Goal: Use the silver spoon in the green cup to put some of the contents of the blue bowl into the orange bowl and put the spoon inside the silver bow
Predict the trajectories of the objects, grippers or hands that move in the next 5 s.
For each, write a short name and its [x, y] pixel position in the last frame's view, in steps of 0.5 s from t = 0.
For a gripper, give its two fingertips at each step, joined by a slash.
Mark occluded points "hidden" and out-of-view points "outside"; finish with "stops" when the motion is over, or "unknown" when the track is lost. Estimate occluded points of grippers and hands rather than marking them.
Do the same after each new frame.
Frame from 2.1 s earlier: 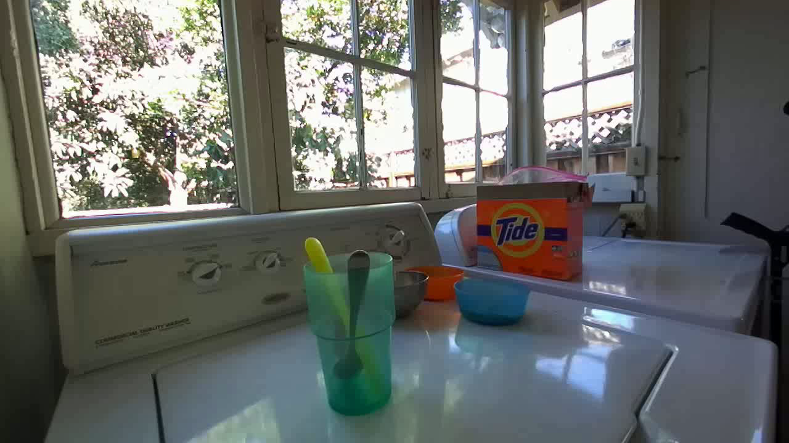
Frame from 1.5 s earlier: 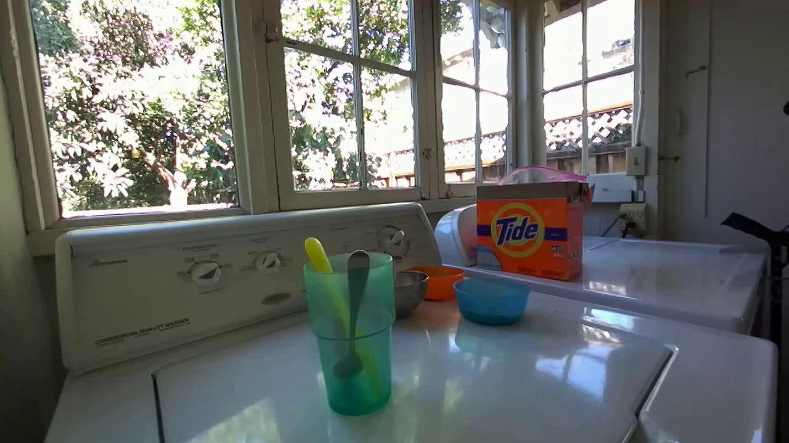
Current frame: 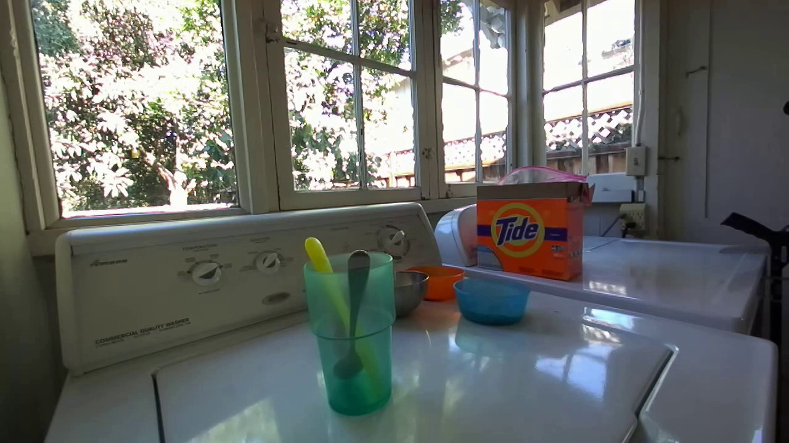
gripper: outside outside outside [372, 38]/outside [352, 80]/[405, 54] [349, 181]/[401, 178] [331, 247]/[380, 251] [321, 256]/[372, 256] [328, 268]/[381, 267] [339, 269]/[386, 269] [344, 275]/[380, 276]

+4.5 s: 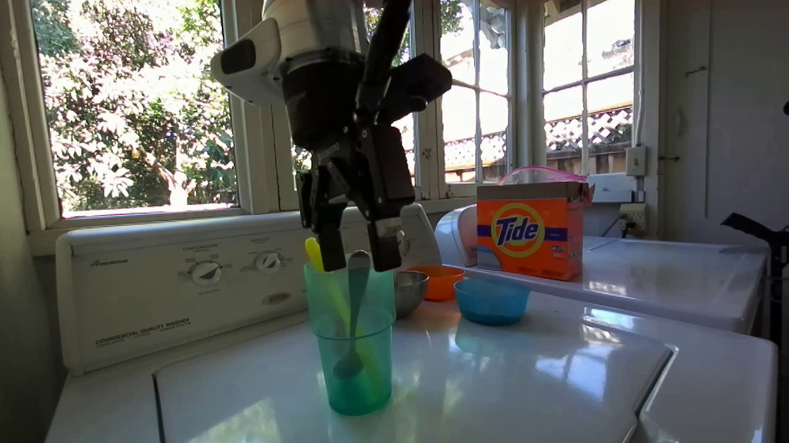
silver spoon: [354, 315] [354, 316] [354, 317] [360, 320] [365, 317] [367, 280] [401, 209] [435, 152] [472, 157] [506, 166] [521, 193]
yellow plastic spoon: [344, 315] [344, 315] [344, 314] [359, 312] [379, 312] [366, 319] [367, 315] [368, 313] [369, 319] stops
gripper: [338, 269]/[387, 268] [345, 275]/[380, 276] [345, 271]/[376, 272] [354, 268]/[360, 268] [356, 257]/[359, 257] [339, 221]/[341, 221] [374, 156]/[377, 155] [449, 87]/[453, 87] [508, 101]/[513, 101] [511, 120]/[515, 120] [533, 169]/[536, 169]

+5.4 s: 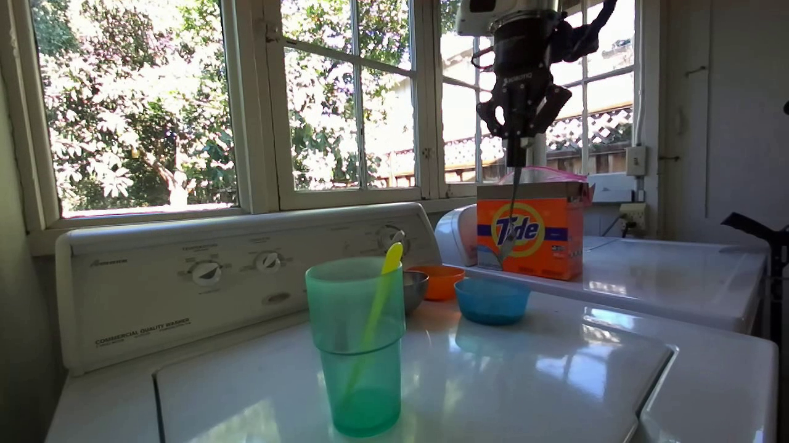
silver spoon: [512, 203] [509, 201] [506, 195] [505, 194] [497, 207] [479, 229] [485, 237] [496, 240] [502, 239] stops
gripper: [516, 167]/[519, 167] [514, 159]/[517, 159] [506, 159]/[509, 159] [505, 153]/[508, 153] [494, 174]/[496, 175] [477, 186]/[479, 187] [492, 226]/[493, 228] [491, 200]/[492, 202] [503, 194]/[504, 196] [505, 205]/[506, 207] [502, 203]/[502, 205]

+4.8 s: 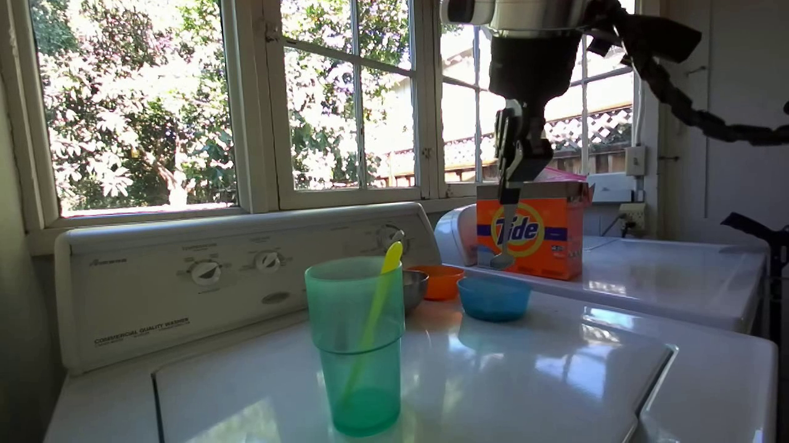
silver spoon: [507, 229] [494, 246] [481, 264] [486, 271] [502, 272] [515, 273] [512, 272] [509, 272] [505, 275] [499, 282] [487, 283]
blue bowl: [494, 298] [490, 295] [485, 293] [489, 295] [500, 300] [508, 304] stops
gripper: [506, 199]/[507, 201] [484, 219]/[484, 220] [475, 239]/[476, 241] [486, 237]/[486, 239] [498, 240]/[498, 242] [512, 245]/[513, 247] [501, 253]/[501, 255] [499, 247]/[499, 249] [495, 254]/[495, 256] [486, 259]/[486, 261] [481, 258]/[481, 261]

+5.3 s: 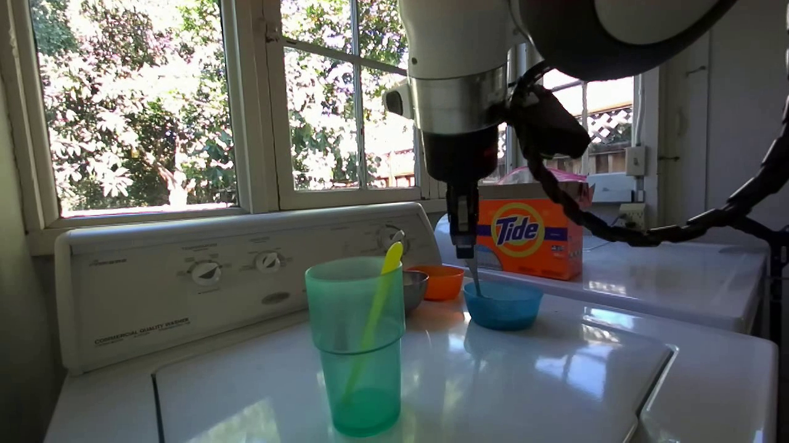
silver spoon: [476, 282] [468, 285] [467, 285] [460, 283] [465, 281] [470, 280] [469, 273] [458, 252] [452, 244] [443, 224] [424, 215]
blue bowl: [503, 304] [491, 306] [491, 306] [487, 299] stops
gripper: [466, 253]/[466, 255] [458, 258]/[458, 260] [456, 259]/[456, 261] [447, 264]/[447, 267] [444, 272]/[444, 275] [457, 271]/[456, 274] [463, 260]/[462, 263] [451, 242]/[451, 245] [446, 234]/[445, 237] [435, 218]/[435, 221] [415, 209]/[414, 212]

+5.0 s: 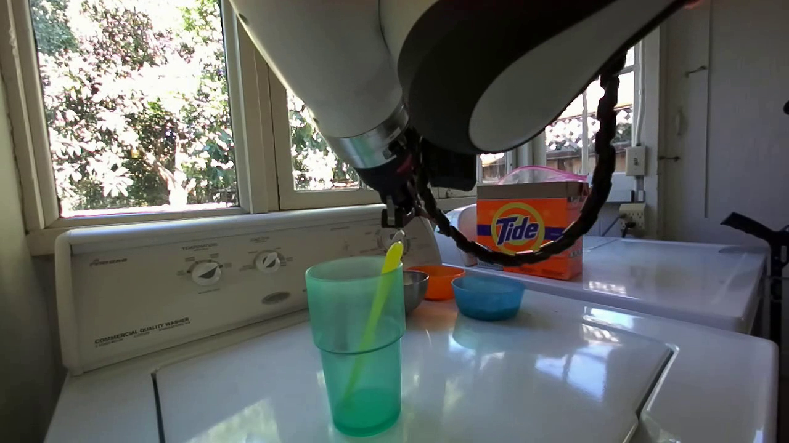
silver spoon: [424, 215] [408, 227] [413, 239] [419, 252] [413, 255] [410, 256] [407, 256] [402, 255] [398, 255] [406, 230] [394, 220]
orange bowl: [434, 282] [434, 282] [431, 282] [429, 282] [427, 282] [426, 282] [421, 282] [414, 282] [407, 282] stops
gripper: [415, 209]/[414, 212] [397, 218]/[397, 221] [397, 237]/[396, 239] [404, 243]/[403, 245] [400, 232]/[399, 234] [393, 229]/[392, 231] [399, 228]/[398, 230] [391, 220]/[389, 221] [393, 227]/[391, 228] [405, 200]/[403, 201] [386, 188]/[385, 190]

